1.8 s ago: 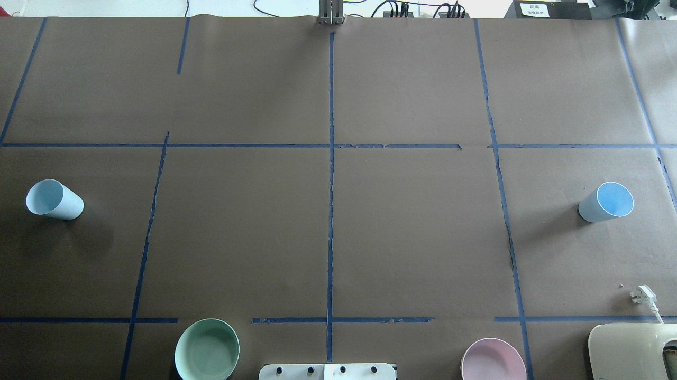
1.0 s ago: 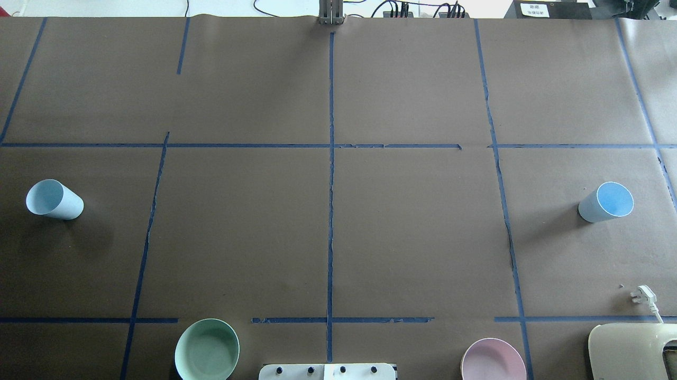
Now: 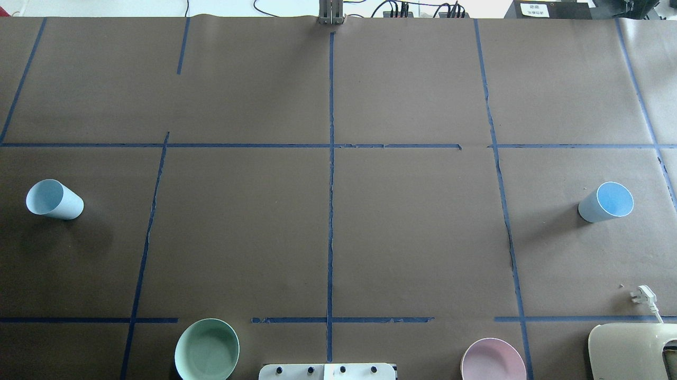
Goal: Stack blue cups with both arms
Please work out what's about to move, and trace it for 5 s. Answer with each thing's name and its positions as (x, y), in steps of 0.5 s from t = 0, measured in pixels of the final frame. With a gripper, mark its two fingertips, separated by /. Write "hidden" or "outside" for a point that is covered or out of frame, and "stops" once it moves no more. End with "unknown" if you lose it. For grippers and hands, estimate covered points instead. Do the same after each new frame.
pale blue cup: (54, 199) (54, 199) (54, 199) (54, 199) (57, 201) (77, 188) (184, 175) (290, 177) (331, 187) (329, 193) (329, 193)
robot's left gripper: outside outside/(15, 176) (9, 189)/(46, 190) (22, 200)/(56, 201) (53, 206)/(56, 206) (67, 197)/(68, 197) (160, 177)/(162, 177) (302, 182)/(304, 181) (320, 195)/(321, 195) (308, 197)/(330, 192) (263, 187)/(305, 181)

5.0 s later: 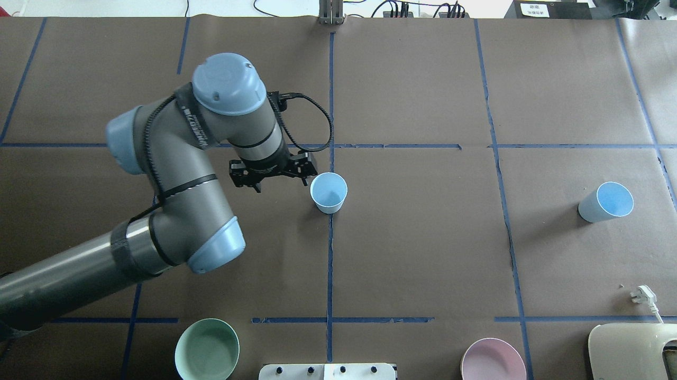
blue cup: (606, 202) (606, 202) (606, 202) (606, 202) (606, 202) (606, 202) (606, 202) (595, 193) (577, 179) (559, 165) (500, 165)
robot's left gripper: (264, 188)/(306, 181) (129, 151)/(173, 157) outside outside outside outside stops
robot's right gripper: outside outside outside outside (668, 171)/outside (629, 184)/(667, 182) (617, 198)/(653, 196) (613, 204)/(640, 202) (618, 204)/(620, 204) (595, 183)/(597, 183) (487, 161)/(489, 162)

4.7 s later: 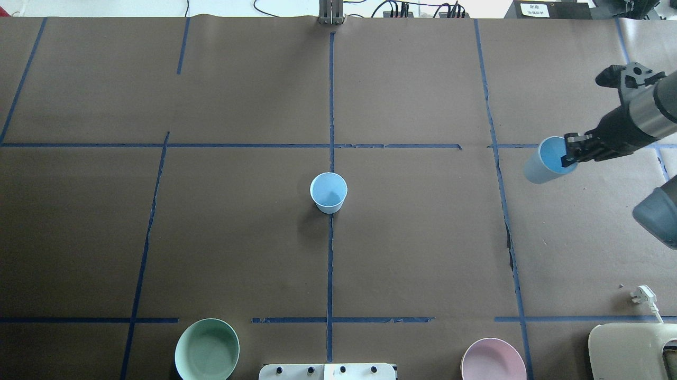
blue cup: (551, 159) (461, 169) (371, 178) (325, 182) (328, 187) stops
robot's right gripper: (562, 165)/(563, 165) (429, 168)/(431, 169) (348, 186)/(350, 186) (342, 189)/(344, 190) (341, 186)/(344, 187) (327, 183)/(355, 192) (349, 158)/(392, 168) (477, 114)/(519, 114) (636, 137)/(674, 128) outside outside

